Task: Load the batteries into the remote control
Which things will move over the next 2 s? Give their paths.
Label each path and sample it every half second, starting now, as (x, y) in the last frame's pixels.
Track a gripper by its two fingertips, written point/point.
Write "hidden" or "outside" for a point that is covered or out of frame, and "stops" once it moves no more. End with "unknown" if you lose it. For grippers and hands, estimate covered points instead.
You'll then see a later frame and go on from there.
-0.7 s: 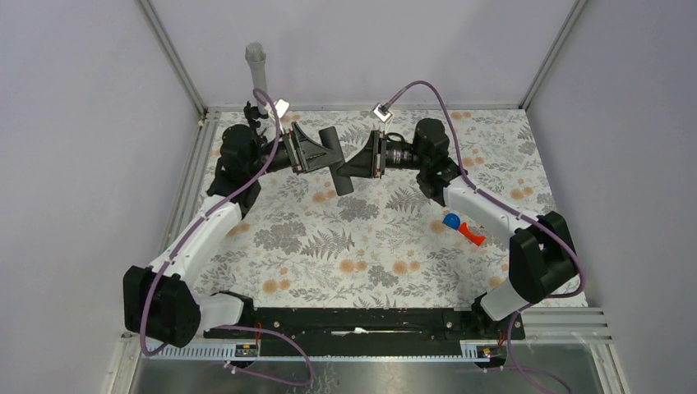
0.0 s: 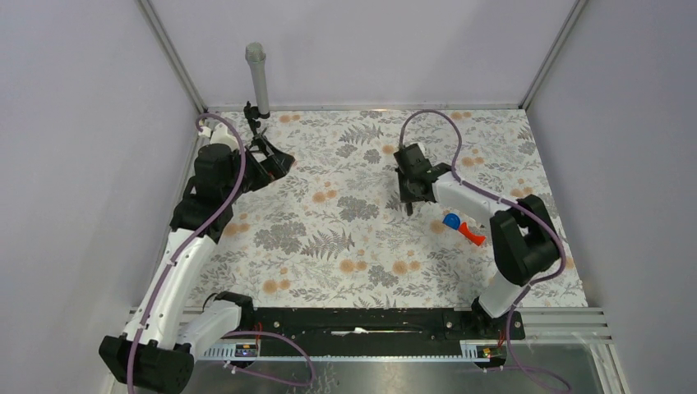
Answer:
robot's left gripper: (267, 170)/(293, 158) (262, 177)/(290, 167) (252, 173)/(282, 163) (220, 182)/(253, 169) (197, 192)/(230, 176)
robot's right gripper: (406, 197)/(410, 196) (418, 206)/(426, 204) (404, 187)/(429, 184) (498, 164)/(536, 179) (533, 178)/(570, 199)

